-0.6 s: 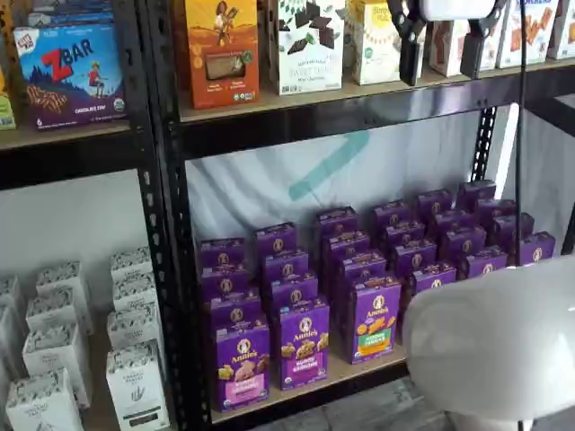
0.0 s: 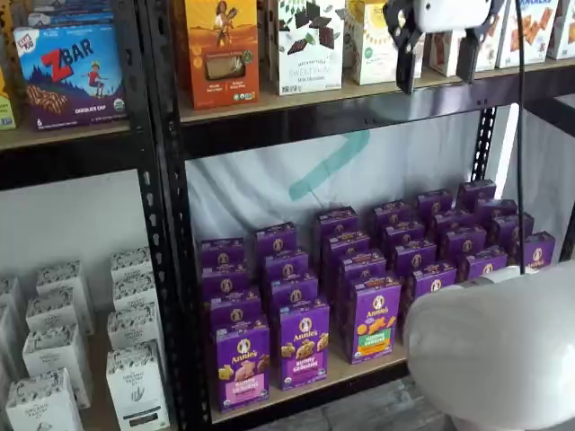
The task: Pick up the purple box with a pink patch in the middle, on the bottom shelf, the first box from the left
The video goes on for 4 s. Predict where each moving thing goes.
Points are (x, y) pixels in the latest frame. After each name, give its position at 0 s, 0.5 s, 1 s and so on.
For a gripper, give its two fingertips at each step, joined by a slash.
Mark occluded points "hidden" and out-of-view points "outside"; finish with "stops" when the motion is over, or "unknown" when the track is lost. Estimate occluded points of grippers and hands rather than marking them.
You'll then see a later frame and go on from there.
white gripper with black fingers: (406, 92)/(466, 83) (384, 146)/(441, 137) (363, 199)/(416, 192) (333, 255)/(382, 249) (290, 300)/(338, 292) (271, 324)/(314, 314) (259, 334)/(300, 324) (251, 335)/(290, 325) (244, 332)/(281, 322)

